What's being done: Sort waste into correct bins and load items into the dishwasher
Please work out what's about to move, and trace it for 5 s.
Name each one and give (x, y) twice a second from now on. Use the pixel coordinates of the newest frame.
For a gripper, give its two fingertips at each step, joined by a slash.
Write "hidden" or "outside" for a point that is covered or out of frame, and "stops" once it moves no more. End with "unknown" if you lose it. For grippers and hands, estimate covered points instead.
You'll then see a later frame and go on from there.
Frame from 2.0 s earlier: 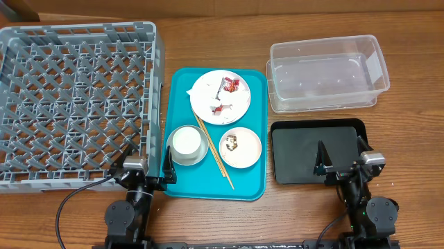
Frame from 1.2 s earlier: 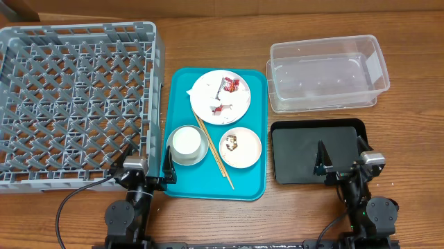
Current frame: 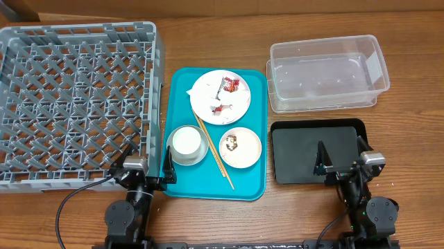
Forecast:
red wrapper: (226, 93) (226, 93) (226, 93) (226, 93) (226, 93) (226, 93) (226, 93) (226, 94) (226, 101) (236, 93) (299, 77)
crumpled white napkin: (226, 99) (226, 99) (226, 99) (226, 99) (226, 99) (226, 99) (226, 99) (226, 99) (226, 99) (237, 95) (307, 83)
robot's left gripper: (132, 146)/(168, 147) (132, 146)/(168, 147) (132, 156)/(167, 155) (125, 158)/(163, 154) (113, 161)/(151, 152) (100, 174)/(131, 155) (105, 146)/(141, 136) (113, 141)/(148, 134) stops
robot's right gripper: (320, 141)/(357, 138) (321, 141)/(357, 138) (319, 143)/(353, 141) (318, 125)/(352, 127) (308, 90)/(342, 93) (262, 90)/(296, 83) (227, 76)/(260, 73) (211, 93)/(242, 92) (218, 102)/(235, 102) (238, 87)/(239, 87) (298, 56)/(318, 65)

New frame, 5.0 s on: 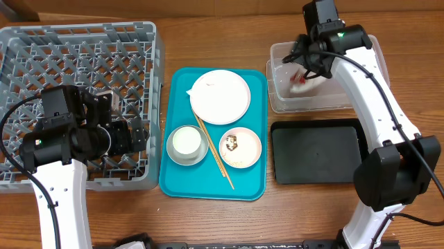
small white tissue: (201, 89) (201, 89) (201, 89) (200, 90) (205, 87) (232, 65) (296, 80) (298, 86) stops
robot's right gripper: (298, 56)/(318, 65) (225, 64)/(255, 60) (194, 95)/(216, 88) (201, 101)/(216, 97) (210, 105)/(215, 104) (222, 96)/(222, 96) (296, 66)/(298, 66) (316, 71)/(327, 75) (337, 104)/(350, 109) (264, 131)/(277, 128) (224, 155)/(237, 150)

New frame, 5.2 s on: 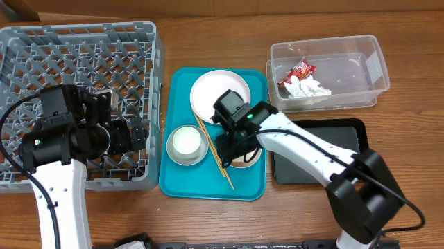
small pinkish-white bowl: (240, 147) (241, 147) (249, 143) (263, 140) (282, 140) (300, 139) (301, 141) (303, 143) (287, 143) (258, 141) (240, 141)
white rice: (239, 151) (241, 151) (248, 146) (265, 147) (288, 153) (310, 159) (311, 161) (311, 162) (311, 161) (310, 158) (310, 156)
robot's right gripper: (220, 156)/(232, 151) (223, 159)/(227, 157) (230, 154)/(230, 154) (255, 126)/(255, 126) (274, 133)/(275, 133) (302, 128)/(302, 128) (320, 122)/(320, 122) (321, 122)/(321, 122) (296, 120)/(296, 120) (237, 140)/(237, 140) (222, 152)/(227, 149)

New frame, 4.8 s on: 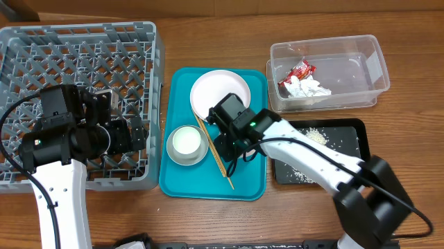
white cup: (187, 141) (187, 141) (187, 141) (196, 137) (210, 119) (224, 101) (231, 91) (229, 94) (206, 90) (179, 86) (156, 98)
robot's left gripper: (113, 139)/(148, 132) (113, 139)/(148, 132) (113, 139)/(148, 132) (113, 139)/(148, 132) (129, 124)/(161, 121) (199, 94)/(224, 114) (218, 91)/(234, 115) (227, 93)/(235, 113) (226, 91)/(234, 111) (173, 91)/(188, 99) (94, 124)/(117, 118)
robot's right gripper: (223, 148)/(224, 147) (221, 153)/(231, 146) (196, 132)/(210, 125) (207, 144)/(207, 144) (246, 88)/(246, 88) (249, 93)/(249, 93) (237, 100)/(237, 100) (235, 103)/(235, 103) (235, 101)/(238, 104) (281, 86)/(296, 92) (337, 101)/(357, 109)

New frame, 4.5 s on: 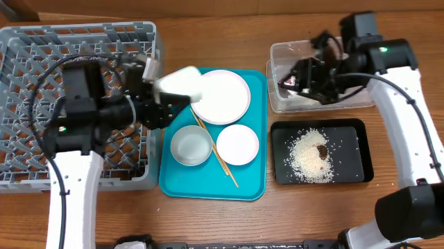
white cup: (179, 86) (156, 98) (133, 111) (113, 122) stops
grey bowl: (191, 145) (191, 145) (191, 145) (191, 145) (191, 145) (191, 145) (191, 145) (186, 149) (180, 114) (135, 67) (121, 61)
robot's left gripper: (173, 91)/(188, 99) (94, 124)/(117, 118) (90, 129)/(112, 122) (97, 138)/(128, 127) (114, 109)/(149, 104) (182, 123)/(214, 137) (195, 149)/(218, 162) (203, 162)/(203, 162) (201, 124)/(202, 124) (150, 73)/(150, 73) (131, 59)/(131, 59)
robot's right gripper: (281, 86)/(296, 92) (337, 101)/(357, 109) (339, 103)/(360, 110) (339, 105)/(360, 113) (338, 106)/(366, 116) (368, 104)/(398, 129) stops

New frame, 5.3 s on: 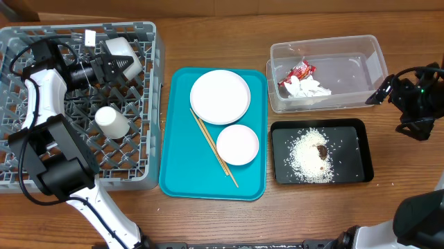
small pinkish-white bowl: (237, 145) (237, 145) (237, 145) (237, 145) (237, 145) (237, 145) (233, 140) (212, 116) (190, 92) (170, 67) (153, 41)
grey bowl: (123, 58) (119, 65) (115, 72) (112, 77) stops
robot's left gripper: (132, 58)/(132, 58) (124, 65)/(125, 65) (103, 84)/(112, 76) (87, 75)/(109, 68) (184, 86)/(212, 98) (242, 136)/(261, 153) (239, 151)/(251, 161) (240, 152)/(241, 152) (237, 127)/(237, 127) (174, 63)/(174, 63) (148, 38)/(148, 38)

